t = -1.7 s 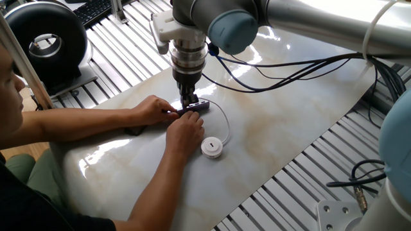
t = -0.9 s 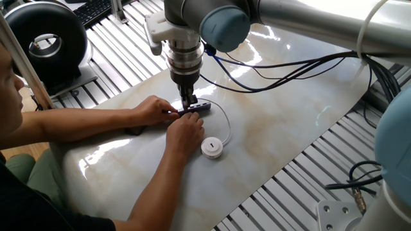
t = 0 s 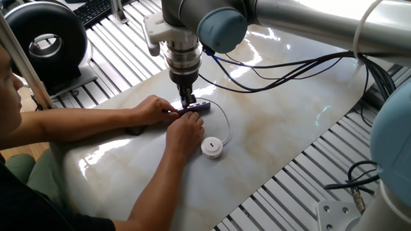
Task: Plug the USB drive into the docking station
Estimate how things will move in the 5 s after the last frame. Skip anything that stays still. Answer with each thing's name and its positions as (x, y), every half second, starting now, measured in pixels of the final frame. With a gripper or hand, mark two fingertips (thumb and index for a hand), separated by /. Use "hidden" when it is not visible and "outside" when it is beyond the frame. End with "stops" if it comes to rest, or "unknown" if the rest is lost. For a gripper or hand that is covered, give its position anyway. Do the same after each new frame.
gray USB docking station: (194, 108) (194, 109) (194, 109) (194, 109) (194, 109) (194, 110) (195, 110) (194, 109) (194, 110) (192, 109) (173, 102)
white round device with cable: (212, 148) (212, 148) (212, 148) (212, 148) (212, 148) (212, 148) (209, 147) (207, 142) (208, 133) (208, 130) (200, 137)
small USB plug: (185, 107) (185, 107) (186, 107) (186, 107) (188, 106) (189, 100) (177, 94) (158, 89) (137, 81) (130, 79) (129, 77)
hand on the left: (179, 116)/(178, 112) (179, 116)/(178, 112) (179, 116)/(178, 112) (179, 116)/(178, 112) (179, 116)/(178, 112) (179, 116)/(178, 111) (179, 115)/(178, 110) (179, 115)/(178, 110) (178, 115)/(177, 111) (177, 112)/(176, 108) (168, 99)/(164, 88)
gripper: (185, 106)/(185, 106) (186, 106)/(186, 106) (185, 106)/(184, 106) (185, 105)/(185, 105) (187, 104)/(187, 104) (191, 97)/(191, 97) (178, 92)/(178, 91) (156, 86)/(156, 86) (139, 78)/(139, 78) (133, 76)/(133, 76) (132, 76)/(132, 76)

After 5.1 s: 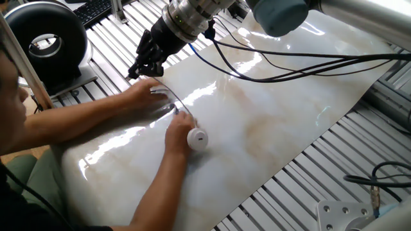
gray USB docking station: (168, 100) (176, 103) (184, 105) (187, 105) stops
white round device with cable: (198, 139) (200, 141) (202, 142) (207, 143) stops
small USB plug: (129, 77) (143, 82) (157, 87) (181, 95) (186, 98) (186, 99) stops
hand on the left: (166, 96)/(161, 83) (167, 104)/(166, 94) (168, 111)/(171, 104) (175, 112)/(171, 105) stops
hand on the right: (175, 116)/(182, 112) (169, 116)/(177, 110) (163, 115)/(173, 108) (155, 117)/(163, 114) stops
gripper: (132, 76)/(132, 76) (138, 79)/(138, 78) (156, 85)/(156, 85) (179, 92)/(179, 92) (187, 96)/(186, 95) (187, 97)/(187, 97) (186, 99)/(186, 98) stops

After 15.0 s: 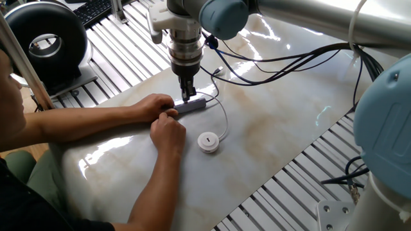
gripper: (186, 100)/(186, 100) (185, 101)/(185, 100) (185, 100)/(185, 100) (188, 99)/(188, 99) (192, 98)/(192, 98) (189, 97)/(189, 96) (189, 93)/(189, 92) (184, 91)/(183, 91) (183, 91)/(183, 91) (185, 94)/(184, 93) (185, 95)/(185, 95)

